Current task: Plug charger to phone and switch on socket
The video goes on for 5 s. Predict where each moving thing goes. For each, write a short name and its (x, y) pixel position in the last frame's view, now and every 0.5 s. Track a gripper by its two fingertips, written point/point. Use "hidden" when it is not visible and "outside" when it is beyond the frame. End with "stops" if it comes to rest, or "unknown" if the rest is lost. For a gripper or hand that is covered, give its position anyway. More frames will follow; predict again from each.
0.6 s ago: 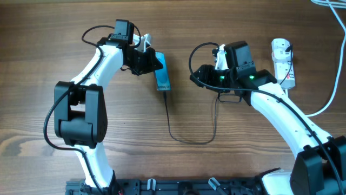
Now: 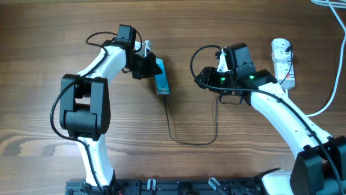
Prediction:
blue-screen smartphone: (161, 76) (160, 78) (160, 79) (168, 79) stops
robot's left gripper: (161, 72)/(161, 72) (160, 73)/(161, 73) (157, 76)/(161, 74) (155, 76)/(164, 72) (121, 33)/(137, 28) (108, 30)/(136, 24) stops
robot's right gripper: (196, 80)/(208, 84) (197, 81)/(209, 85) (197, 81)/(209, 85) (197, 82)/(209, 85) (218, 81)/(230, 83) (306, 72)/(306, 72) (310, 61)/(311, 61) (310, 64)/(310, 65) (303, 63)/(303, 63) (296, 61)/(296, 61) (293, 62)/(293, 62)

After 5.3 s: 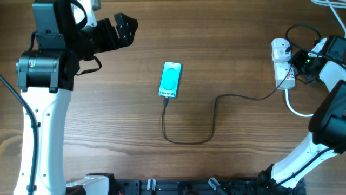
robot's left gripper: (109, 30)/(136, 24) (109, 30)/(136, 24) (109, 30)/(136, 24) (109, 30)/(136, 24) (109, 30)/(136, 24) (108, 30)/(136, 24) (108, 31)/(136, 24) (108, 31)/(136, 24) (108, 31)/(136, 24) (82, 54)/(114, 52) (99, 99)/(128, 102)
robot's right gripper: (291, 61)/(292, 61) (290, 61)/(290, 61) (289, 63)/(289, 63) (331, 42)/(333, 43) (273, 110)/(302, 115) (254, 103)/(285, 95) (240, 102)/(270, 95) stops

